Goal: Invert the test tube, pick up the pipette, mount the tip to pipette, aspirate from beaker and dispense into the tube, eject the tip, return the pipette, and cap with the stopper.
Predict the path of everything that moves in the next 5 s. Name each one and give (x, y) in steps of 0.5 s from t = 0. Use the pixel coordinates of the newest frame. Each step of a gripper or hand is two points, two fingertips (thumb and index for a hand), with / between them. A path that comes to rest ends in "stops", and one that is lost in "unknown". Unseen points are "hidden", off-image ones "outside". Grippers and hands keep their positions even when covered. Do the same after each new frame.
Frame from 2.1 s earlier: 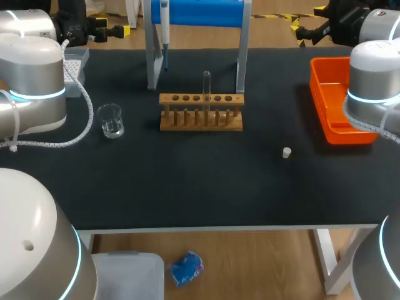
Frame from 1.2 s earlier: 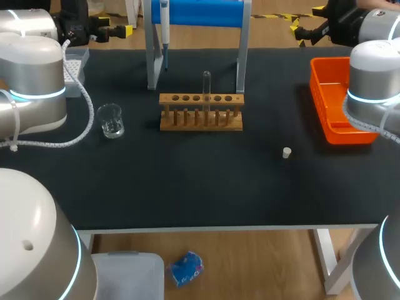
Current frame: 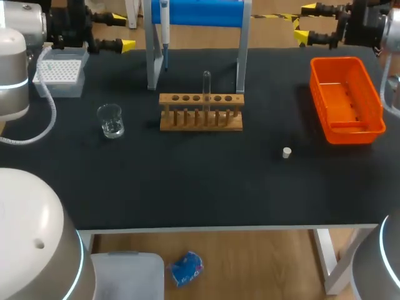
robot's left gripper: (127, 22)/(134, 42) (139, 40)/(144, 61) (142, 45)/(146, 65) (155, 65)/(161, 86) (157, 65)/(163, 87) (162, 71)/(168, 93) (171, 76)/(177, 97) stops
robot's right gripper: (292, 32)/(298, 11) (284, 53)/(287, 29) (280, 61)/(281, 38) (256, 86)/(252, 65) (254, 85)/(249, 64) (233, 94)/(227, 74) (219, 93)/(214, 73) (205, 95)/(200, 75) (199, 91)/(196, 82) (199, 88)/(197, 84) (199, 86)/(198, 81)

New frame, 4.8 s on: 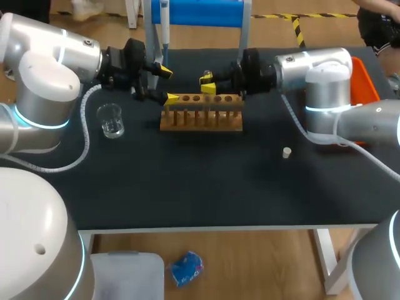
clear glass test tube: (207, 96) (208, 92) (208, 87) (208, 82) (213, 80) (220, 81) (227, 83) (232, 84) (233, 86) stops
robot's left gripper: (172, 76)/(178, 97) (172, 76)/(178, 97) (172, 76)/(178, 97) (172, 76)/(178, 97) (177, 66)/(181, 94) (178, 64)/(182, 95) (184, 66)/(184, 101) (190, 72)/(184, 102) (198, 79)/(188, 105) (205, 80)/(196, 106) (206, 80)/(199, 105)
robot's right gripper: (199, 88)/(198, 83) (200, 82)/(199, 77) (199, 78)/(198, 73) (200, 71)/(198, 66) (209, 57)/(206, 54) (210, 56)/(208, 55) (219, 60)/(217, 62) (222, 59)/(222, 64) (224, 61)/(224, 66) (222, 65)/(221, 70) (220, 64)/(220, 69)

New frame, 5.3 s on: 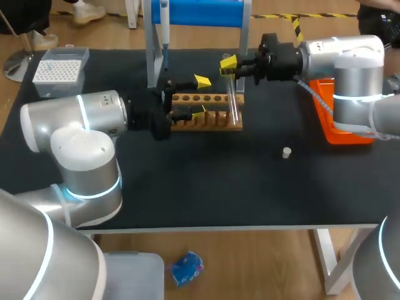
clear glass test tube: (231, 89) (223, 89) (217, 88) (215, 88) (215, 88) (213, 86) (210, 84) (209, 83) (211, 82) (212, 82) (212, 76)
robot's left gripper: (210, 85)/(205, 109) (219, 88)/(217, 110) (227, 89)/(223, 112) (229, 96)/(226, 109) (228, 102)/(227, 108) (228, 101)/(227, 106) (222, 87)/(221, 94) (221, 83)/(221, 91) (226, 75)/(227, 82) (223, 67)/(225, 74) (224, 59)/(225, 65)
robot's right gripper: (218, 66)/(218, 71) (210, 65)/(209, 70) (205, 65)/(204, 70) (202, 65)/(201, 70) (202, 66)/(202, 71) (209, 59)/(207, 74) (228, 59)/(225, 68) (230, 64)/(230, 63) (242, 84)/(242, 69) (245, 101)/(242, 77) (251, 109)/(246, 85)

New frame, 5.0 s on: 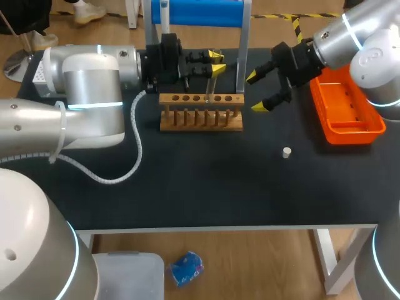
clear glass test tube: (212, 76) (212, 73) (212, 73) (211, 74) (210, 75) (209, 78) (209, 81) (209, 85) (208, 88) stops
robot's left gripper: (224, 59)/(225, 65) (224, 53)/(225, 59) (223, 53)/(224, 58) (220, 53)/(221, 58) (219, 55)/(220, 60) (219, 59)/(220, 63) (218, 63)/(219, 68) (217, 68)/(219, 73) (216, 70)/(218, 75) (217, 73)/(218, 78) (204, 61)/(212, 80)

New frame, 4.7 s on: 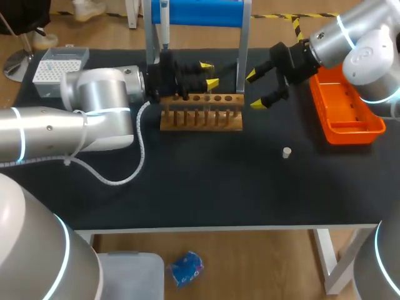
robot's left gripper: (214, 69)/(218, 79) (194, 57)/(203, 78) (182, 57)/(193, 78) (179, 58)/(191, 76) (167, 53)/(182, 71) (165, 54)/(182, 71) (132, 56)/(149, 68) (113, 58)/(129, 69) (88, 56)/(106, 68) (75, 57)/(93, 71) (52, 61)/(71, 73)
robot's right gripper: (250, 107)/(246, 84) (250, 107)/(246, 84) (250, 107)/(246, 84) (250, 107)/(246, 84) (256, 108)/(251, 84) (257, 110)/(251, 86) (254, 124)/(247, 99) (258, 133)/(250, 107) (262, 144)/(252, 119) (266, 152)/(257, 126) (267, 152)/(257, 126)

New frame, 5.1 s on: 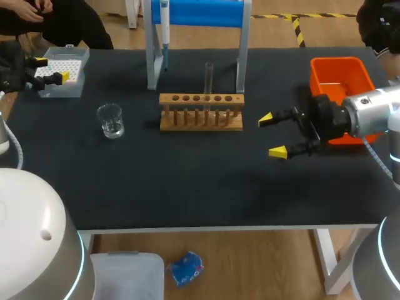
human hand on the left: (37, 10)/(42, 19) (41, 14)/(42, 21) (44, 4)/(45, 9) (44, 1)/(46, 6) (47, 14)/(49, 20) (52, 8)/(53, 15) (50, 10)/(52, 17) (48, 13)/(50, 18) (48, 13)/(50, 19) (49, 10)/(51, 16) (49, 9)/(51, 17)
human hand on the right: (39, 7)/(44, 12) (41, 6)/(47, 9) (47, 4)/(50, 9) (48, 3)/(51, 7) (46, 4)/(52, 6) (49, 5)/(54, 11) (46, 7)/(52, 12) (44, 8)/(50, 13) (43, 9)/(49, 13) (42, 6)/(50, 11) (43, 6)/(51, 9)
robot's left gripper: (49, 62)/(68, 73) (42, 60)/(60, 71) (43, 60)/(61, 69) (41, 61)/(56, 69) (45, 62)/(54, 67) (45, 61)/(53, 65) (46, 62)/(53, 66) (47, 63)/(53, 66) (50, 64)/(51, 65) (50, 63)/(51, 64) (46, 53)/(47, 54)

